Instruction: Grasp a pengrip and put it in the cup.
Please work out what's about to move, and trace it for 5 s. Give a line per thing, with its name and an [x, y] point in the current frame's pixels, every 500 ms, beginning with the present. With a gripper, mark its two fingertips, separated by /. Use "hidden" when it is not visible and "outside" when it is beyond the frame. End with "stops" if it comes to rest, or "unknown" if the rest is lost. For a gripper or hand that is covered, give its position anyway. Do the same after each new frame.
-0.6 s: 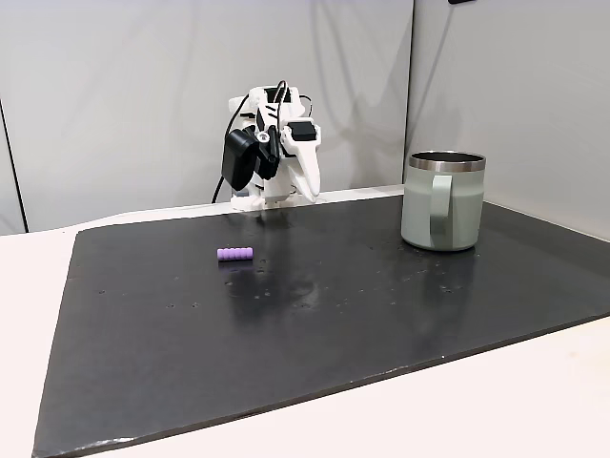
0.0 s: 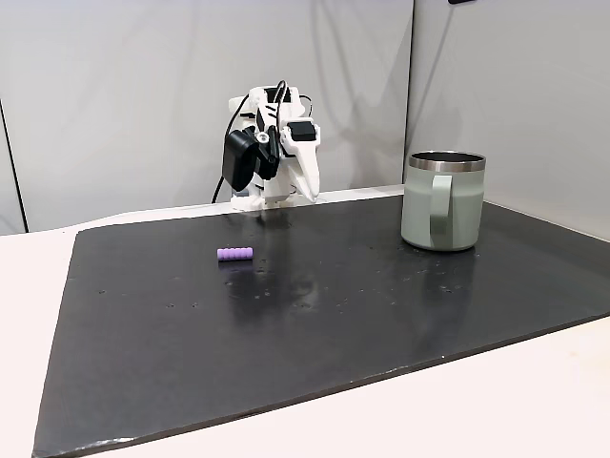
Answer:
purple pen grip: [234, 254] [234, 254] [234, 254] [234, 254] [234, 254] [235, 253] [235, 249] [239, 235] [269, 179] [352, 117] [421, 139]
white robot gripper: [315, 201]/[311, 199] [294, 200]/[291, 198] [273, 199]/[272, 197] [252, 198]/[253, 196] [233, 235]/[245, 224] [236, 251]/[246, 236] [233, 254]/[240, 240] [237, 241]/[240, 234] [269, 182]/[269, 177] [356, 117]/[348, 115] [429, 140]/[414, 139]

